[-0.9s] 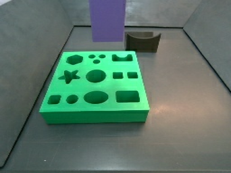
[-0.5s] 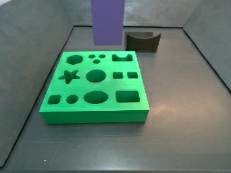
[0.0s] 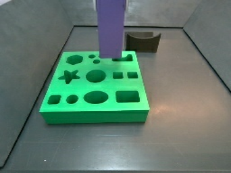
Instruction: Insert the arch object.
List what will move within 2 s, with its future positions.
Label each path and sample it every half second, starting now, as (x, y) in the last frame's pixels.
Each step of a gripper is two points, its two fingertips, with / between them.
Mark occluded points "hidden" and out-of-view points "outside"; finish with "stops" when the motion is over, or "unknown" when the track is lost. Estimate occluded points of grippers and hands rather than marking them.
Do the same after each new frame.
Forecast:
purple arch block: (111, 22) (117, 31) (118, 35) (120, 40) (121, 43)
robot gripper: (96, 11)/(127, 11) (103, 19)/(131, 19) (105, 24)/(132, 24) (107, 30)/(133, 30) (109, 34)/(134, 34)

